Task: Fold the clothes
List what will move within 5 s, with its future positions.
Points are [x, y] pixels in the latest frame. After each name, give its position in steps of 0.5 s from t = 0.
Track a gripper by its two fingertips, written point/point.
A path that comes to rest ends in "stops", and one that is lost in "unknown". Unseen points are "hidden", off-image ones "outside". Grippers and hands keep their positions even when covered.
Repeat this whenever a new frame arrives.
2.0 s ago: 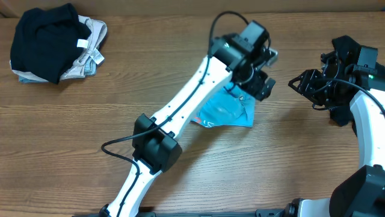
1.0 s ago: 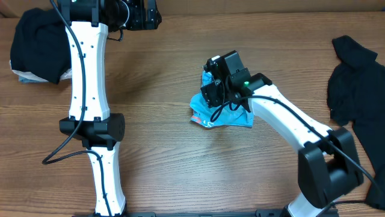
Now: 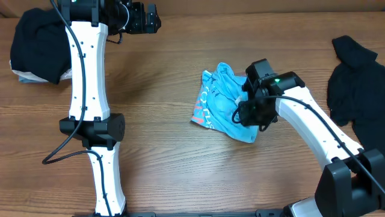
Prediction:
light blue printed t-shirt: [227, 103] [229, 104] [229, 104] [231, 102] [231, 103] [219, 100] [200, 96] [195, 94] [195, 94] [189, 93] [148, 65]
robot's left gripper: [132, 26]/[161, 24] [132, 26]/[161, 24] [130, 25]/[159, 24] [129, 26]/[159, 25] [175, 52]/[201, 59] [203, 103]/[224, 115] [161, 85]/[184, 98] [186, 64]/[208, 81] [197, 96]/[213, 116] [198, 98]/[199, 98] [161, 49]/[162, 49]
robot's right gripper: [242, 122]/[252, 121] [221, 74]/[238, 71] [221, 84]/[225, 83] [264, 61]/[275, 63] [276, 72]/[302, 80] [275, 72]/[301, 80] stops

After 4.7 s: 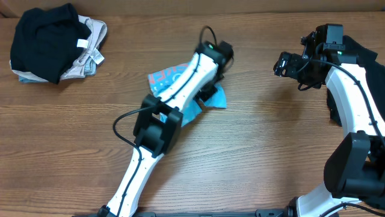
light blue printed t-shirt: [186, 93] [123, 47] [42, 31] [7, 35] [27, 37] [47, 39] [58, 40] stops
robot's left gripper: [192, 95]/[193, 96] [122, 24]/[123, 25] [19, 11]/[21, 11] outside [17, 27]/[19, 27] [77, 21]/[106, 24] outside outside stops
robot's right gripper: [275, 69]/[301, 78] [273, 69]/[298, 77] [273, 69]/[297, 79] [272, 72]/[297, 81] [271, 73]/[296, 82] [272, 73]/[296, 83] [290, 48]/[320, 59] [324, 63]/[366, 73] [315, 46]/[356, 51] [273, 112]/[303, 107] [268, 125]/[297, 121]

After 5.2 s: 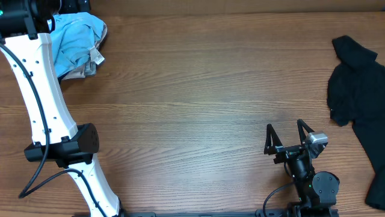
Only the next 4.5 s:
robot's left gripper: outside outside [109, 38]/[148, 46] [107, 92]/[142, 100] [98, 120]/[133, 122] [99, 128]/[131, 127] stops

